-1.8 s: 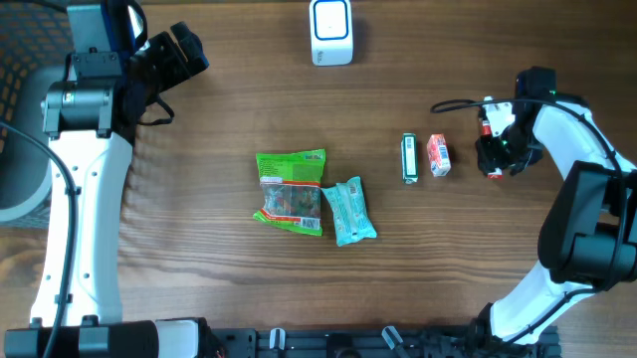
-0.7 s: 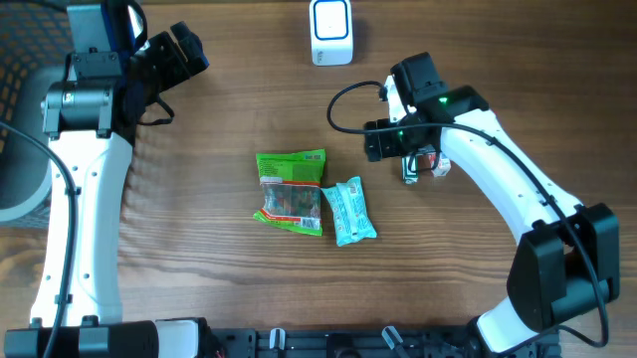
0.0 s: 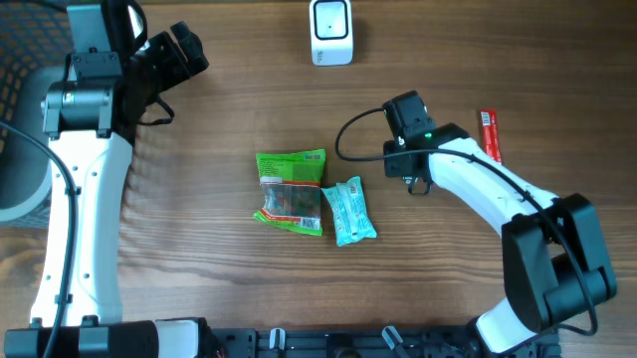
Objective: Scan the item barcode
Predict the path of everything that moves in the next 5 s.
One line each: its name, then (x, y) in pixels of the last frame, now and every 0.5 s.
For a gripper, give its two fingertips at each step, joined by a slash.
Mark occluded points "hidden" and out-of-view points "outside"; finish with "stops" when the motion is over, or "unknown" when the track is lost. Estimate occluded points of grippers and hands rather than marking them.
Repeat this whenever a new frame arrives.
slim green and white box: (409, 158) hidden (358, 162) (364, 160) (379, 157) (385, 156) (383, 156) (383, 156) (382, 156) (377, 133) (359, 78)
right gripper: (392, 169)/(419, 171) (392, 167)/(414, 169) (364, 164)/(380, 168) (359, 160)/(372, 164) (376, 152)/(386, 164) (379, 152)/(392, 164) (373, 156)/(391, 161) (374, 159)/(391, 161) (374, 161)/(390, 160) (371, 139)/(384, 142) (357, 85)/(364, 95)

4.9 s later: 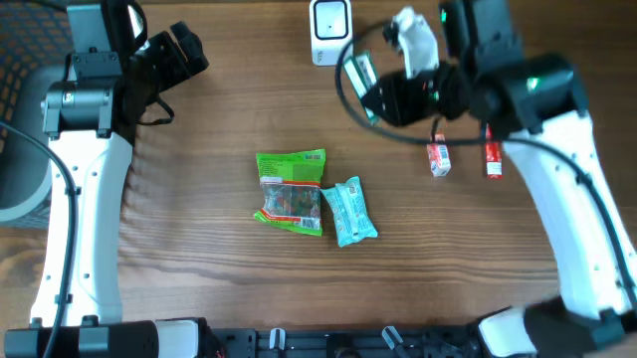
slim green and white box: (365, 87) (335, 40) (329, 20) (353, 27) (437, 69) (468, 134) (465, 166) (465, 166) (465, 166) (465, 166) (483, 170)
right gripper: (363, 95)/(370, 105) (333, 43)/(337, 52) (327, 21)/(329, 31) (350, 28)/(354, 40) (433, 68)/(438, 81) (465, 125)/(475, 134) (452, 148)/(483, 156) (463, 139)/(491, 153) (470, 143)/(487, 157) (460, 155)/(475, 165) (473, 167)/(492, 171)

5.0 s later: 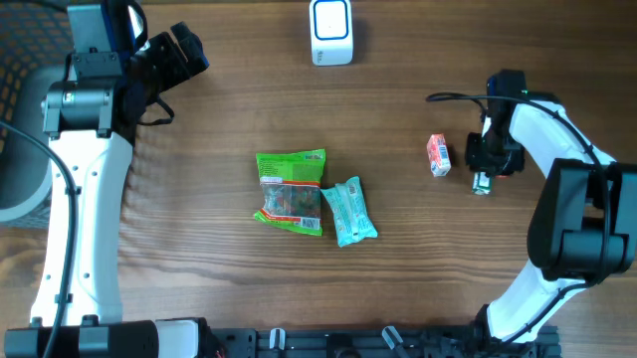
small red tissue pack: (438, 155) (426, 156) (413, 157) (406, 158) hidden hidden (416, 167) (413, 165) (411, 159) stops
right gripper: (473, 167)/(492, 171) (444, 166)/(462, 168) (416, 164)/(432, 166) (396, 165)/(413, 166) (390, 168)/(410, 172) (390, 168)/(411, 175) (414, 159)/(423, 172) (419, 162)/(419, 177) (418, 151)/(416, 167) stops

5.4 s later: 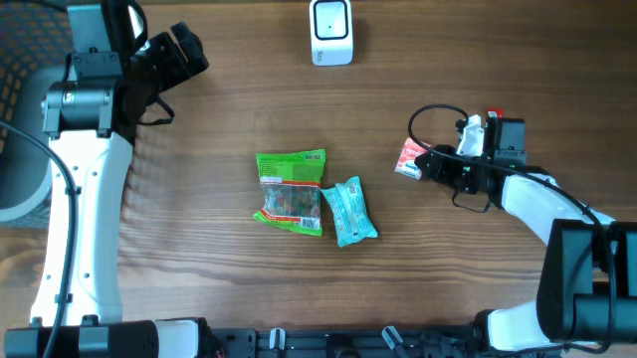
small red tissue pack: (412, 159) (413, 159) (414, 159) (439, 116) (461, 68) hidden hidden (395, 54) (436, 109) (467, 146) (470, 145)
right gripper: (420, 156)/(419, 169) (421, 157)/(420, 169) (421, 157)/(421, 169) (446, 120)/(447, 134) (413, 55)/(418, 65) (329, 19)/(345, 17) (324, 14)/(344, 11) (362, 45)/(378, 42) (431, 111)/(445, 114) (446, 128)/(455, 138) (434, 128)/(439, 141)

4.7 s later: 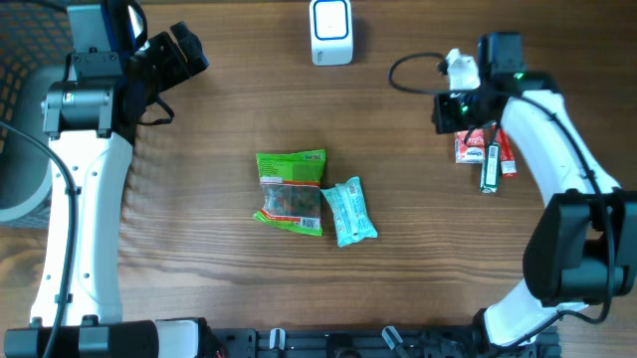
teal wipes packet: (349, 212) (349, 212) (349, 212) (349, 212) (350, 214) (364, 210) (369, 208) (370, 203) (370, 199) stops
right gripper: (436, 118)/(442, 131) (433, 134)/(437, 147) (419, 151)/(424, 164) (366, 174)/(376, 191) (346, 201)/(360, 219) (357, 203)/(371, 221) (363, 204)/(375, 222) (354, 203)/(368, 223) (375, 207)/(382, 229) (377, 199)/(385, 218) (374, 186)/(384, 202)

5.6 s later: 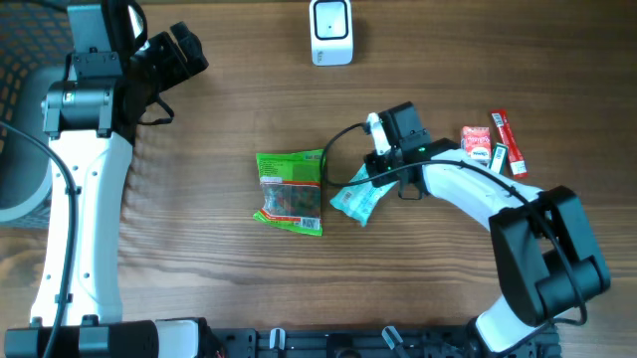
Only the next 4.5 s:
teal wipes packet: (365, 193) (363, 190) (362, 187) hidden (365, 186) (366, 185) (366, 185) (364, 185) (351, 117) (337, 49)
right gripper: (369, 171)/(382, 183) (372, 178)/(387, 194) (372, 197)/(387, 213) (340, 201)/(356, 220) (335, 206)/(358, 203) (342, 210)/(372, 189) (343, 209)/(374, 187) (345, 206)/(375, 184) (341, 129)/(360, 120) (336, 53)/(345, 56)

